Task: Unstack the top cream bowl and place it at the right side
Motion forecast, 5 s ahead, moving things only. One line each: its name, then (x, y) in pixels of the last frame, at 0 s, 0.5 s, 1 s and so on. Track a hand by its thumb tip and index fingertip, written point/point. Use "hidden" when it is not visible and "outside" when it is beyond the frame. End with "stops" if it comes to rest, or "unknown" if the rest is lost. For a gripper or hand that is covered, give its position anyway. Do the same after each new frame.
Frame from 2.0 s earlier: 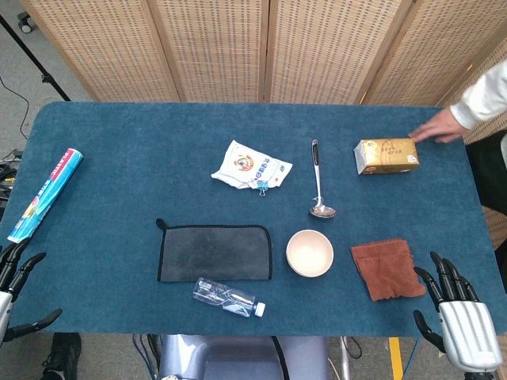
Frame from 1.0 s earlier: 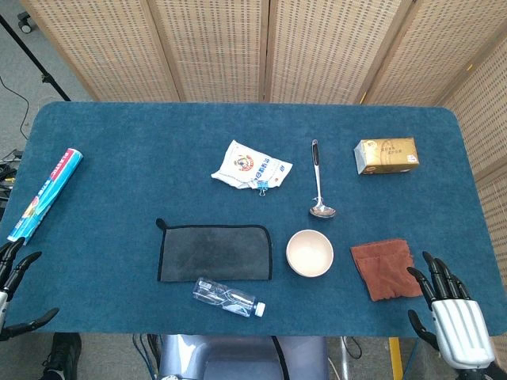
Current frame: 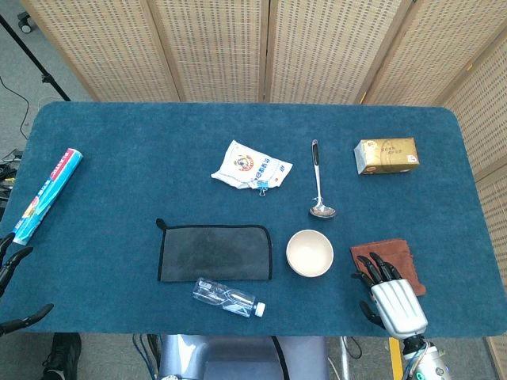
right robot hand: (361, 302)/(352, 275) (344, 285)/(335, 260) (336, 278)/(330, 253) (337, 280)/(333, 254) (328, 288)/(322, 262) (315, 290)/(311, 266) (312, 283)/(308, 264) (312, 280)/(310, 268) (313, 278)/(313, 272) (316, 278)/(315, 273) (318, 277)/(316, 273)

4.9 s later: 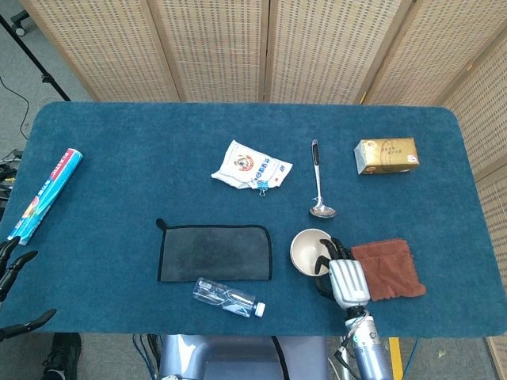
cream bowl: (313, 253) (314, 250) (318, 238) (329, 221) (358, 202) (411, 199) (423, 219) (419, 229) (413, 231) (408, 229) (407, 228)
left robot hand: (56, 310)/(38, 252) (57, 310)/(39, 253) (57, 311)/(39, 253) (57, 311)/(39, 253) (59, 312)/(42, 254) (63, 315)/(48, 257) (67, 318)/(54, 260) (69, 320)/(57, 262) stops
right robot hand: (318, 278)/(316, 273) (317, 275)/(316, 271) (320, 264)/(320, 259) (330, 248)/(331, 244) (360, 230)/(361, 225) (409, 226)/(410, 223) (420, 244)/(421, 240) (416, 252)/(417, 248) (410, 254)/(412, 250) (405, 251)/(406, 247) (404, 251)/(406, 242)

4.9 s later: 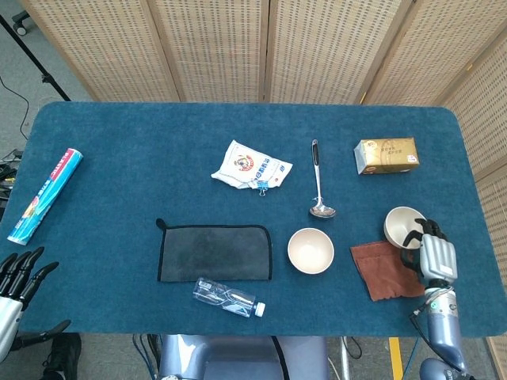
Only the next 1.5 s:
right robot hand: (403, 250)/(405, 245) (407, 252)/(411, 228) (408, 254)/(418, 216) (414, 264)/(421, 212)

